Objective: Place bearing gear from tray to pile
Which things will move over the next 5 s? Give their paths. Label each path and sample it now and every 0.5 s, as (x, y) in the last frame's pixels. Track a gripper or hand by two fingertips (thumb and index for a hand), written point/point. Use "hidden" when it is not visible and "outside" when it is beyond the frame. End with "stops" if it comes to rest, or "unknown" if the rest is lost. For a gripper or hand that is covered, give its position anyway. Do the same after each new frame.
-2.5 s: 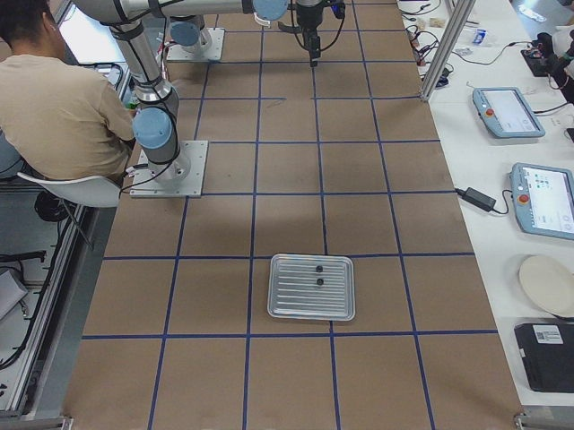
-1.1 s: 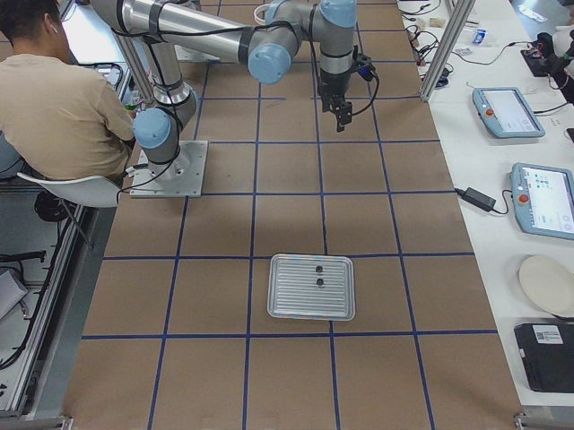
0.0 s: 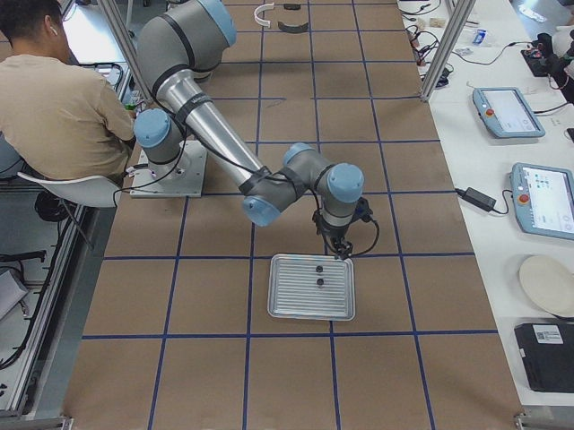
small black bearing gear: (319, 282) (319, 282) (319, 282) (319, 282) (319, 282) hidden hidden hidden (345, 160) (319, 126) (292, 91)
robot's right gripper: (317, 245)/(333, 268) (310, 268)/(328, 289) (309, 270)/(329, 290) (308, 271)/(328, 289) (310, 273)/(325, 287) (315, 278)/(320, 284) (323, 273)/(327, 278) (348, 220)/(352, 225) (348, 148)/(351, 152) (317, 99)/(318, 103) (291, 85)/(291, 88)

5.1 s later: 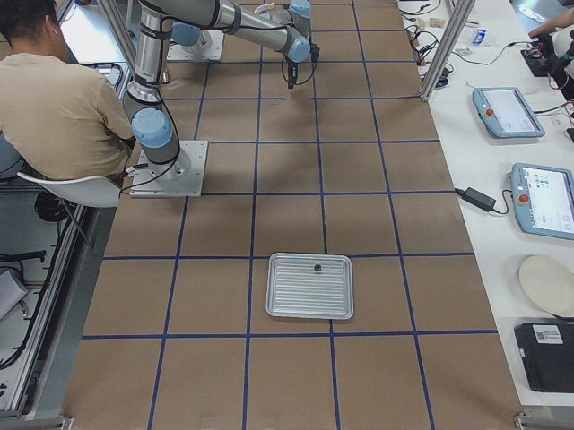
small black bearing gear: (289, 87) (289, 87) hidden hidden hidden hidden (289, 87) (289, 87) (293, 83) (301, 73) hidden
robot's left gripper: outside outside (307, 2)/(309, 14) (300, 38)/(301, 51) (293, 62)/(293, 74) (292, 73)/(291, 86) (292, 80)/(291, 90) (291, 82)/(290, 90) (291, 85)/(291, 88) (308, 59)/(307, 63) (322, 11)/(321, 14)
robot's right gripper: (290, 84)/(290, 87) (301, 82)/(302, 91) (332, 105)/(334, 121) (342, 168)/(345, 189) (319, 225)/(322, 250) (318, 251)/(320, 277) (317, 260)/(319, 281) (316, 262)/(317, 279) (317, 269)/(318, 275) (327, 261)/(328, 267) (349, 187)/(351, 192)

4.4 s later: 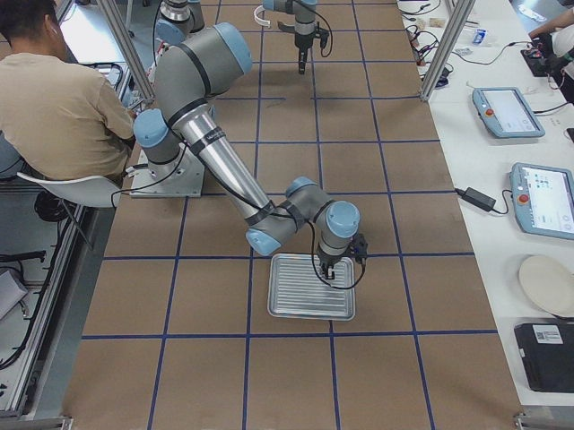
small black bearing gear: hidden hidden (330, 118) (314, 104) (295, 86) stops
robot's left gripper: (302, 71)/(301, 74) (321, 19)/(321, 22) outside/(315, 0) (303, 1)/(303, 3) (297, 10)/(297, 12) (292, 14)/(292, 17) (292, 16)/(291, 19) (295, 10)/(294, 17) outside/(312, 9) (313, 25)/(315, 37) (305, 53)/(306, 65)
robot's right gripper: (322, 267)/(323, 273) (348, 209)/(349, 215) (335, 126)/(337, 130) (304, 88)/(305, 91) (293, 79)/(293, 84) (318, 70)/(321, 83) (335, 60)/(340, 76) (316, 54)/(321, 71) (313, 56)/(318, 74) stops

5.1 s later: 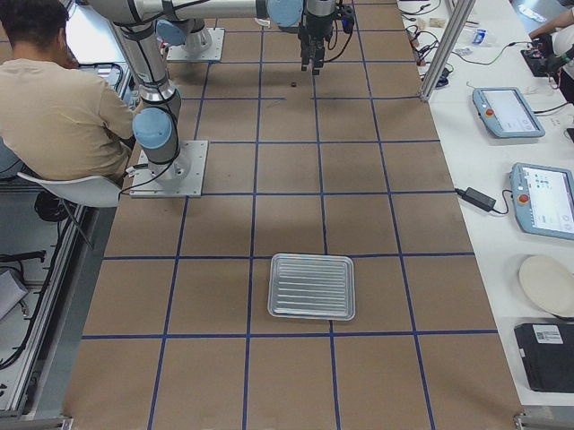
robot's left gripper: (303, 56)/(304, 69) (293, 70)/(294, 82) (292, 76)/(292, 85) (293, 80)/(293, 86) (294, 83)/(295, 85) (312, 59)/(313, 62) (323, 22)/(324, 24) (320, 1)/(320, 4) outside (299, 2)/(299, 4) (293, 11)/(293, 13)

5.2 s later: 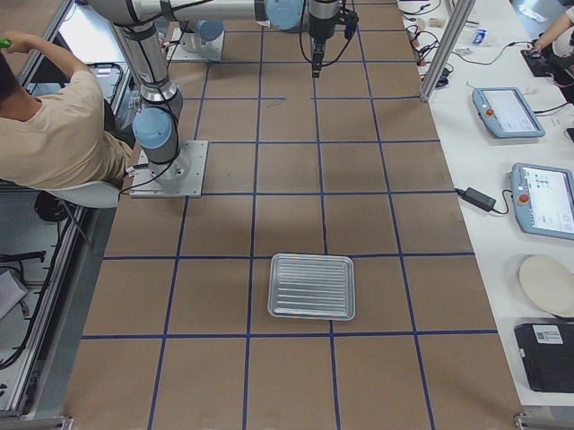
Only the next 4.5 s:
green-handled reacher tool: (4, 43) (7, 42) (11, 46) (17, 57) (24, 68) (26, 66) (25, 58) (24, 49) (19, 40) (13, 33)
hand on the left: (6, 50)/(4, 38) (10, 50)/(8, 38) (15, 54)/(15, 41) (25, 64)/(25, 52) (36, 74)/(36, 63) (37, 72)/(38, 62) (34, 63)/(35, 53) (30, 53)/(32, 44) (17, 43)/(20, 34) (3, 36)/(7, 25)
robot's left gripper: (291, 13)/(291, 15) (290, 14)/(290, 16) (290, 15)/(290, 16) (291, 10)/(290, 16) outside/(301, 4) outside outside outside outside/(304, 2) outside/(302, 0)

